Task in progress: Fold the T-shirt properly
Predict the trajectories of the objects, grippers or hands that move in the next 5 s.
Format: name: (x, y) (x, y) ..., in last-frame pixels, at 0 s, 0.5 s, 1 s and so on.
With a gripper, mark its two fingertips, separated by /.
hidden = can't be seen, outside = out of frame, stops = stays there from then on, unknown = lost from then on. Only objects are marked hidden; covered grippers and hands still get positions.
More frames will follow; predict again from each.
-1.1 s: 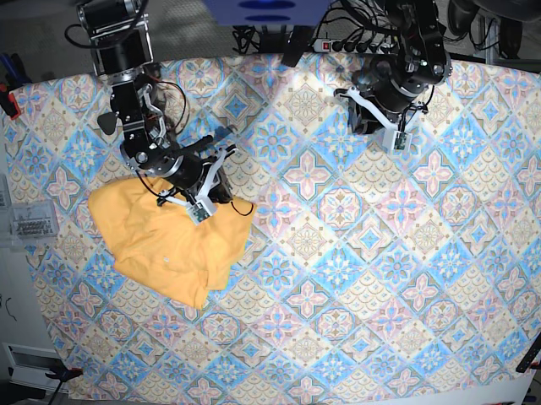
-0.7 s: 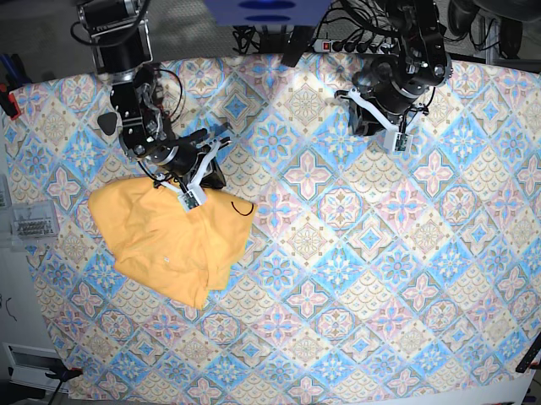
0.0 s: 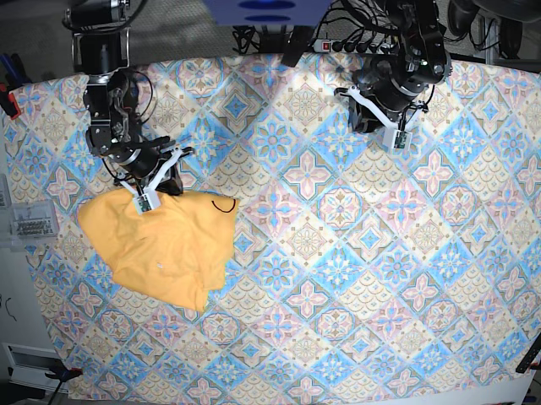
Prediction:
robot's left gripper: (357, 120)/(350, 118) (356, 117)/(350, 115) (358, 103)/(351, 101) (379, 64)/(373, 63) (381, 32)/(375, 31) (381, 7)/(374, 5) outside outside outside outside (349, 4)/(344, 3)
robot's right gripper: (175, 182)/(175, 182) (158, 184)/(158, 184) (141, 154)/(141, 154) (127, 100)/(127, 100) (115, 36)/(115, 36) outside outside outside outside outside (182, 2)/(182, 2)

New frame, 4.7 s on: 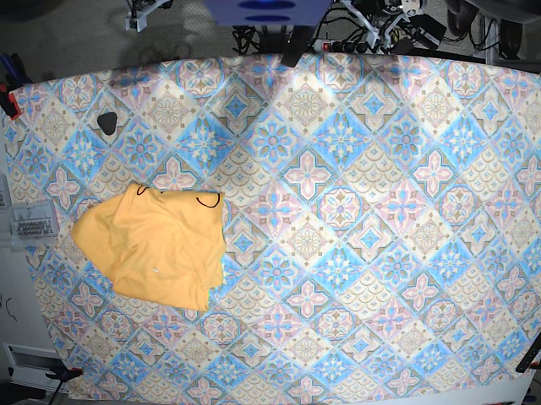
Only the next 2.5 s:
robot's left gripper: (354, 1)/(349, 0) outside outside (346, 15)/(341, 14) (339, 30)/(334, 29) (340, 30)/(335, 29)
robot's right gripper: outside (195, 1)/(195, 1) (211, 11)/(211, 11) (224, 23)/(224, 23) (239, 23)/(239, 23) (245, 33)/(244, 33)

